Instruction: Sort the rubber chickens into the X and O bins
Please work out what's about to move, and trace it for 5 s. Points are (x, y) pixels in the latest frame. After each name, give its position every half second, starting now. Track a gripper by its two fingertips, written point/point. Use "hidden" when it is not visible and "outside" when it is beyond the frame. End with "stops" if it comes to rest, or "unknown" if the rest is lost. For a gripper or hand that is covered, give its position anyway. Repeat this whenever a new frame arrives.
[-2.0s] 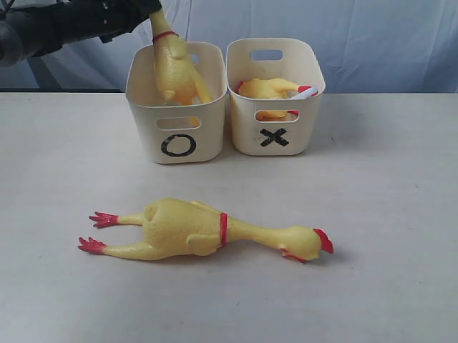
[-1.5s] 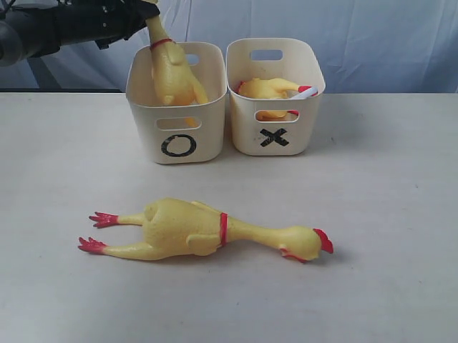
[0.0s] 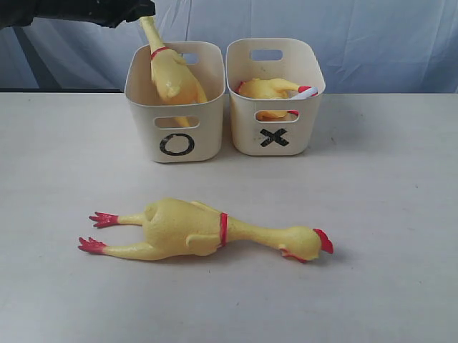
yellow rubber chicken: (202, 232) (202, 232) (202, 232) (202, 232) (202, 232) (202, 232) (202, 232) (202, 232) (204, 229) (212, 215) (171, 140)
robot's left gripper: (135, 10)/(154, 7) (144, 35)/(144, 35) (153, 50)/(153, 50) (239, 134)/(239, 134) (266, 196)/(268, 217) (264, 209)/(264, 246) (274, 223)/(271, 259) (274, 225)/(270, 260) (273, 235)/(271, 249) (280, 218)/(278, 230) (279, 122)/(281, 135)

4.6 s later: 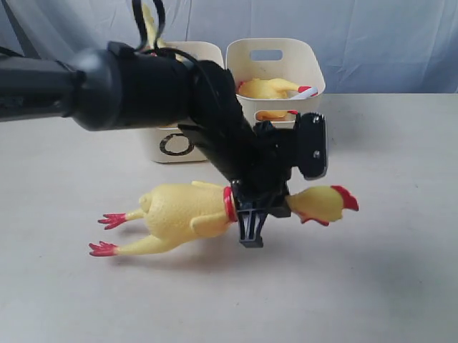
yellow rubber chicken: (214, 212) (160, 122) (101, 47) (68, 14) (89, 13) (110, 16) (131, 24) (145, 39) (152, 56) (154, 64) (155, 71)
robot's left gripper: (287, 204)/(286, 216) (270, 91)/(273, 103) outside outside outside outside outside outside outside outside outside

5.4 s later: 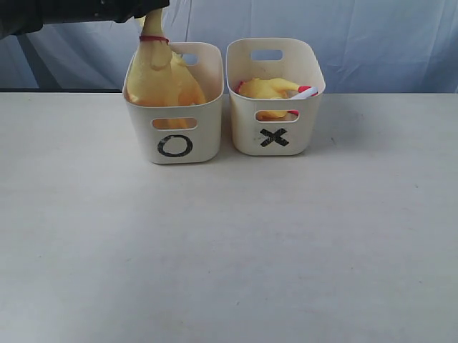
yellow rubber chicken: (155, 74) (162, 73) (169, 72) stops
robot's left gripper: outside (155, 3)/outside (176, 18)/(198, 22) (190, 13)/(209, 11) (208, 25)/(214, 24) (178, 63)/(178, 63) (142, 102)/(142, 102) (75, 119)/(76, 119) outside outside outside

